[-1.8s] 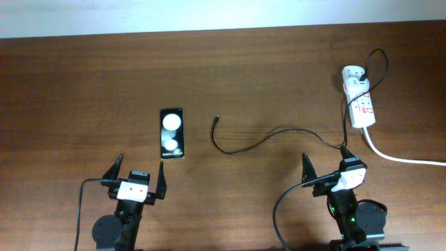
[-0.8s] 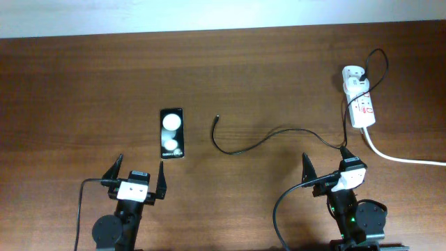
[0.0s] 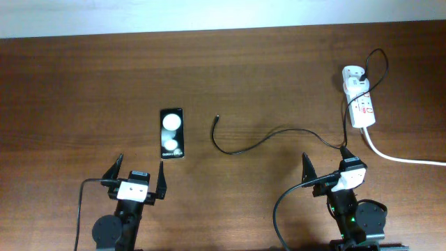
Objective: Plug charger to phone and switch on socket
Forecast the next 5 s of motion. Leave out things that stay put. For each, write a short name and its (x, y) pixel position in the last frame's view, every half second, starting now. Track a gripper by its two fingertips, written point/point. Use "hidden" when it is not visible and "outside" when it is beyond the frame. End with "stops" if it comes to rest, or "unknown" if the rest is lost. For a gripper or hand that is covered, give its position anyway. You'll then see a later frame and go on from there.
robot's left gripper: (123, 155)/(160, 162) (123, 155)/(160, 162) (121, 149)/(160, 156) (132, 105)/(166, 113) (153, 114)/(181, 115) (155, 128)/(185, 124) (158, 133)/(187, 131) (158, 134)/(185, 132) (164, 135)/(187, 134) (162, 142)/(191, 140) (161, 141)/(191, 142)

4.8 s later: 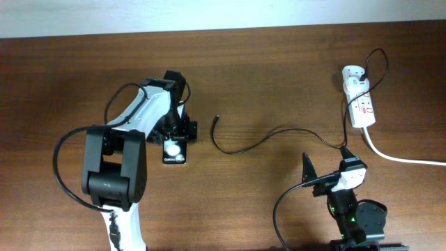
robot's left gripper: (161, 144)/(191, 144) (162, 139)/(192, 140) (163, 138)/(192, 139) (163, 139)/(192, 140) (165, 139)/(191, 139) (168, 139)/(192, 138) (168, 139)/(191, 134) stops

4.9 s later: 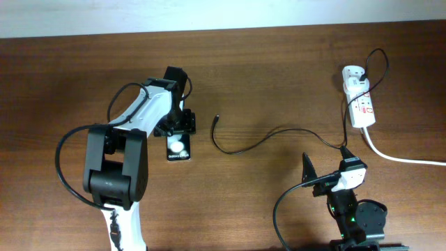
black smartphone: (178, 135) (177, 139) (176, 137) (176, 132) (176, 120) (177, 111) (186, 121) (192, 126) (198, 116) (203, 106) (188, 96)
robot's left gripper: (167, 136)/(190, 134) (166, 141)/(188, 139) (165, 138)/(187, 136) (165, 133)/(188, 131) (165, 121)/(188, 118) (167, 109)/(191, 105) (175, 123)/(198, 118) (184, 130)/(207, 122) (204, 127)/(223, 113) (212, 117)/(226, 95) (162, 102)/(167, 76)

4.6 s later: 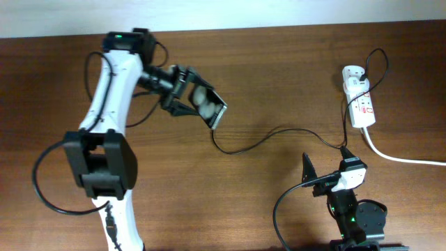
black smartphone: (204, 104) (184, 95) (167, 86) (168, 82) stops
robot's left gripper: (200, 111)/(211, 88) (162, 99)/(166, 73) (166, 96)/(167, 69) stops

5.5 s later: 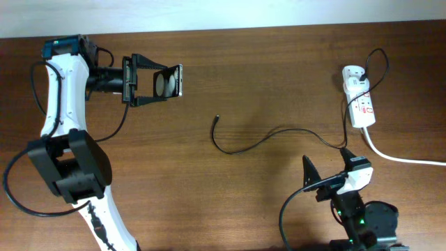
black smartphone: (168, 82) (176, 93) (181, 106) (185, 112) (191, 114) (195, 116) (202, 117) (208, 118) (212, 120) (215, 122) (222, 125)
robot's left gripper: (167, 97)/(167, 69) (175, 105)/(179, 78) (174, 118)/(184, 94) (168, 121)/(179, 99) (179, 123)/(192, 102) (185, 124)/(198, 104) (191, 126)/(204, 105) (199, 128)/(210, 107) (200, 129)/(212, 108) (207, 131)/(218, 110) (215, 134)/(227, 113)
robot's right gripper: (305, 156)/(340, 148) (297, 140)/(329, 130) (283, 145)/(309, 134) (266, 153)/(282, 147) (266, 151)/(282, 149) (274, 137)/(287, 145) (265, 132)/(277, 141) (261, 125)/(271, 134) (242, 123)/(252, 130) (239, 121)/(248, 128) (232, 125)/(241, 131)

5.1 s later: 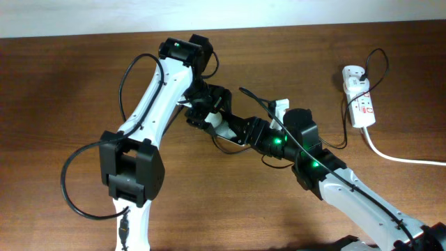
black smartphone: (224, 126) (226, 127) (227, 128) (224, 130) (225, 131) (242, 135) (260, 132) (275, 128) (282, 130) (287, 114) (291, 83)
robot's left gripper: (217, 134)/(229, 114) (219, 135)/(232, 115) (219, 135)/(232, 115) (224, 124)/(229, 117) (221, 128)/(231, 113) (202, 118)/(215, 106) (198, 114)/(215, 105) (196, 105)/(213, 96) (182, 97)/(202, 86) (192, 90)/(207, 79) (194, 88)/(208, 78)
robot's right gripper: (232, 125)/(241, 131) (232, 129)/(239, 134) (233, 129)/(236, 131) (230, 130)/(231, 130) (232, 132)/(232, 132) (247, 139)/(248, 139) (267, 130)/(268, 130) (285, 131)/(285, 132) (289, 137)/(289, 138) (297, 116)/(297, 116) (306, 86)/(307, 86)

